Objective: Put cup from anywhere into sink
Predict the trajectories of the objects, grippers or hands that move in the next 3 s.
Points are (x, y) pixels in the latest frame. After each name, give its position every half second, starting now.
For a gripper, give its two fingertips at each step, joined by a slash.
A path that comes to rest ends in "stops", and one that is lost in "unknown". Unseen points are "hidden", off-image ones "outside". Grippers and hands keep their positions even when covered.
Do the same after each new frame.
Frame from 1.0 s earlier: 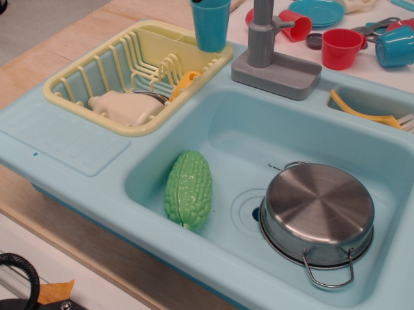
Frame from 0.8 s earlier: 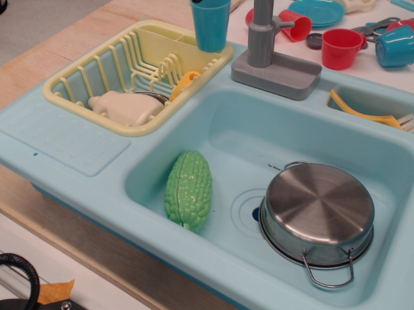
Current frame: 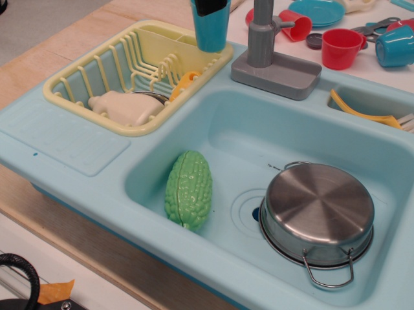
tall teal plastic cup: (211, 24) (211, 24) (211, 24) (210, 22) (208, 23) (215, 56) (223, 89)
black robot gripper: (212, 12)/(193, 0) (220, 18)/(197, 0) (223, 22)/(200, 2) (225, 32)/(204, 5) (219, 37)/(209, 23) (229, 59)/(215, 48) (238, 80)/(221, 72)

